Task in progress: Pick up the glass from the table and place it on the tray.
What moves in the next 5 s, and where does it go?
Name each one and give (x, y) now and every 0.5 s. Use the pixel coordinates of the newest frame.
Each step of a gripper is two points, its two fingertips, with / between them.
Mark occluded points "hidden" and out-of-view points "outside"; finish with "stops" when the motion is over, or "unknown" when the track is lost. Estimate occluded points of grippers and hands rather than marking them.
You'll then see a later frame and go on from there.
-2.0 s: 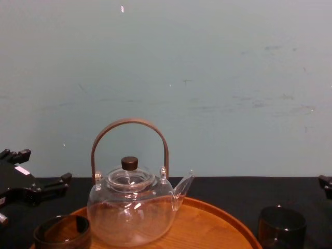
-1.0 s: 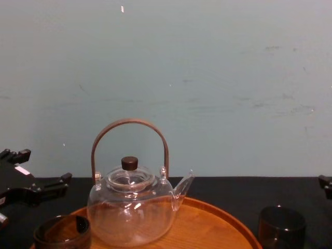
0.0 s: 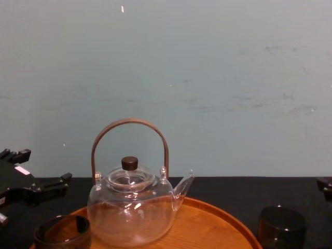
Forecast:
right gripper: (318, 182)/(331, 162) (312, 192)/(331, 172) (297, 215)/(331, 195) outside outside outside outside outside outside outside outside

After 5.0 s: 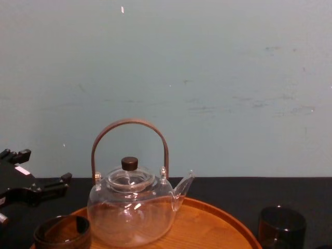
dark tinted glass: (324, 247) (323, 247) (320, 245) (320, 245) (320, 245) (320, 245) (320, 245) (317, 242) (297, 238) (260, 238) (227, 239)
right gripper: outside outside outside outside outside outside outside outside (279, 248)/(303, 237) (238, 248)/(263, 235) (205, 248)/(230, 239)

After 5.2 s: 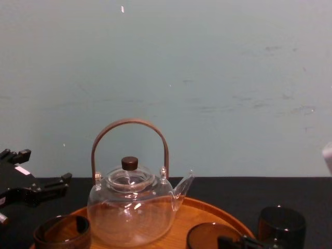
dark tinted glass: (215, 240) (198, 243) (190, 244) (187, 246) stops
right gripper: (194, 248)/(219, 242) (178, 248)/(203, 248) (171, 248)/(196, 248) outside outside (177, 248)/(208, 248) (190, 248)/(219, 248) (210, 248)/(239, 247) (240, 248)/(267, 247) (269, 248)/(296, 247) (297, 242)/(326, 227)

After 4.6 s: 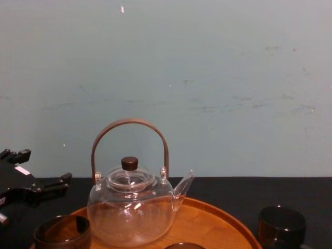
right gripper: (275, 248)/(302, 247) (302, 240)/(331, 222) (289, 240)/(323, 224) (281, 235)/(312, 218) (271, 230)/(301, 213) (264, 228)/(293, 211) (260, 228)/(289, 211) (258, 227)/(287, 211) (258, 227)/(286, 211) (258, 226)/(285, 211) (259, 221)/(287, 206)

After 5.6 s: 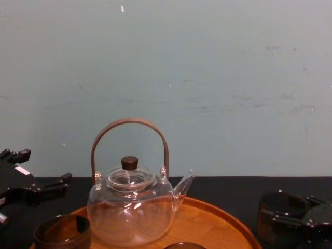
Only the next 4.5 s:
dark tinted glass: (282, 219) (260, 212) (239, 204) (224, 215) (220, 223) (218, 225) stops
right gripper: (261, 214)/(289, 200) (240, 206)/(267, 192) (218, 199)/(245, 183) (204, 210)/(230, 193) (201, 219)/(227, 200) (202, 218)/(231, 197) (213, 209)/(244, 187) (243, 201)/(274, 181) (285, 199)/(316, 180) (301, 198)/(331, 179)

